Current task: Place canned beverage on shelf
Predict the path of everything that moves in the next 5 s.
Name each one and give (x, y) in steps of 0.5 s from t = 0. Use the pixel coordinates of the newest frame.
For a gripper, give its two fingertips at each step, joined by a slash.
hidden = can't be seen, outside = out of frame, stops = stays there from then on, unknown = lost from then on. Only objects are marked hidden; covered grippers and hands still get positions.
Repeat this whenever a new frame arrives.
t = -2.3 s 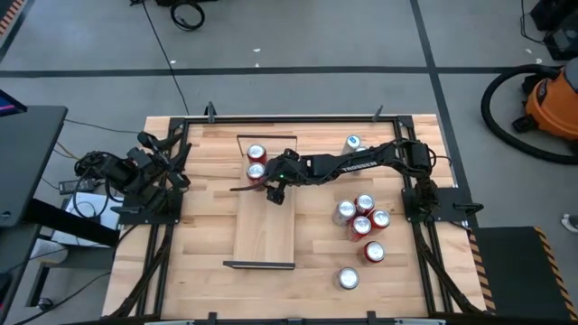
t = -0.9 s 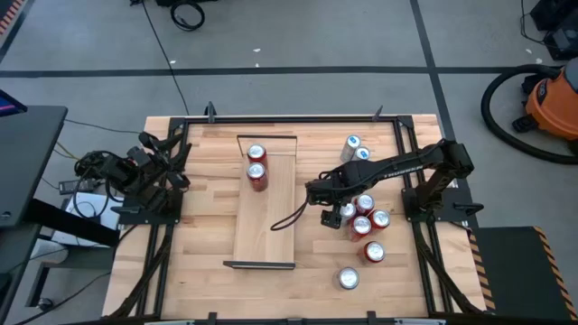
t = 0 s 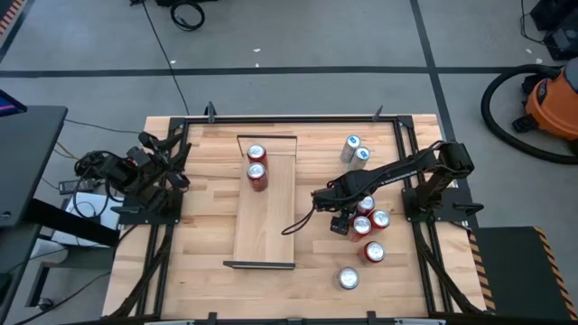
silver soda can: (343, 213) hidden hidden (265, 198) (260, 196) stops
robot's right gripper: (340, 222)/(345, 205) (318, 216)/(321, 198) (291, 218)/(289, 199) (269, 210)/(266, 190) (267, 209)/(265, 190) (265, 209)/(263, 187) (270, 206)/(271, 185) (269, 209)/(271, 189) (276, 213)/(277, 192) (271, 211)/(276, 191) (266, 205)/(273, 186)

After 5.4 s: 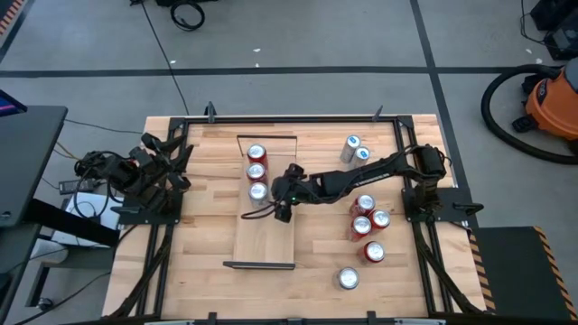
robot's left gripper: (186, 136)/(193, 146) (186, 136)/(193, 146) (186, 136)/(193, 146) (184, 135)/(190, 145) (176, 134)/(182, 145) (193, 154)/(193, 166) (214, 173)/(213, 185) stops
robot's right gripper: (270, 200)/(276, 181) (278, 204)/(283, 184) (314, 181)/(322, 161) (329, 210)/(333, 190) (319, 239)/(320, 218) (325, 263)/(333, 243) (329, 273)/(344, 255) (336, 282)/(352, 265) (337, 288)/(352, 271) (338, 289)/(350, 271) (334, 265)/(338, 244)

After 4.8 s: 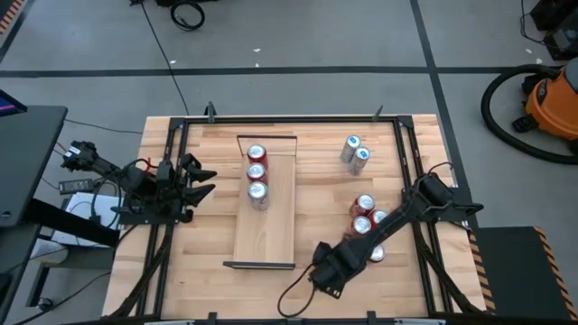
robot's left gripper: (216, 174)/(214, 186) (214, 176)/(212, 189) (210, 169)/(210, 183) (204, 161)/(208, 176) (201, 157)/(206, 172) (202, 156)/(207, 170) (211, 156)/(216, 169) stops
robot's right gripper: (334, 279)/(343, 259) (326, 234)/(328, 213) (324, 216)/(328, 196) (329, 220)/(337, 199) (330, 221)/(334, 203) (316, 208)/(318, 189) (297, 208)/(297, 189) (284, 209)/(283, 190) (278, 209)/(276, 190) stops

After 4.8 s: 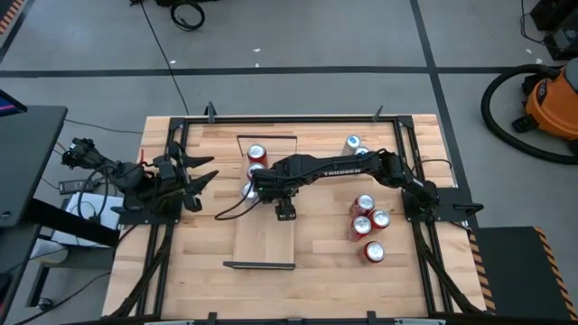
slim silver and blue can: (358, 161) (358, 161) (358, 161) (358, 161) hidden (358, 161) (358, 161) (358, 161) (358, 161) (337, 179) (312, 202)
robot's right gripper: (281, 210)/(279, 188) (291, 208)/(289, 186) (310, 214)/(310, 190) (332, 206)/(338, 184) (343, 181)/(354, 161) (352, 159)/(366, 143) (354, 163)/(368, 147) (353, 163)/(366, 151) (354, 168)/(363, 160) (336, 183)/(345, 172) (314, 214)/(320, 200)

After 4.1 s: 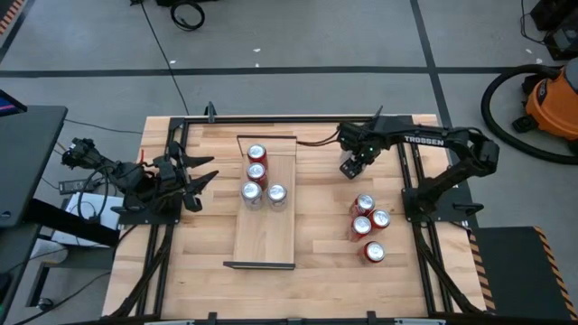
slim silver and blue can: (358, 161) (332, 184) (307, 207) (286, 219) (267, 225) (262, 222) hidden hidden hidden hidden hidden
robot's left gripper: (214, 159)/(219, 171) (214, 158)/(218, 171) (214, 157)/(218, 170) (214, 157)/(218, 170) (213, 157)/(218, 170) (213, 157)/(217, 170) (222, 168)/(226, 182) (254, 190)/(257, 204) (271, 189)/(277, 211) (283, 193)/(287, 212) (284, 195)/(287, 209)
robot's right gripper: (352, 170)/(362, 161) (333, 188)/(341, 177) (308, 217)/(314, 203) (288, 225)/(292, 209) (272, 230)/(273, 214) (266, 229)/(266, 212) (283, 225)/(284, 209) (295, 215)/(294, 197) (292, 208)/(291, 190) stops

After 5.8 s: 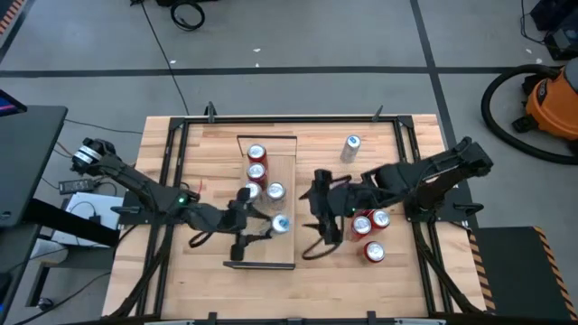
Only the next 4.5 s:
slim silver and blue can: (280, 227) (277, 223) (276, 224) (277, 218) (277, 215) (276, 209) (275, 209) (270, 214) (265, 218) (253, 221)
robot's left gripper: (272, 219)/(271, 235) (273, 220)/(270, 235) (273, 220)/(270, 236) (275, 214)/(272, 229) (275, 207)/(273, 227) (266, 198)/(270, 221) (271, 198)/(277, 218) (273, 200)/(277, 216) (267, 207)/(271, 223) (248, 221)/(252, 236)
robot's right gripper: (302, 225)/(299, 200) (286, 232)/(281, 206) (279, 236)/(270, 208) (273, 227)/(267, 205) (272, 223)/(267, 203) (270, 215)/(268, 195) (269, 213)/(268, 193) (266, 214)/(266, 194) (274, 224)/(272, 198) (286, 232)/(283, 204)

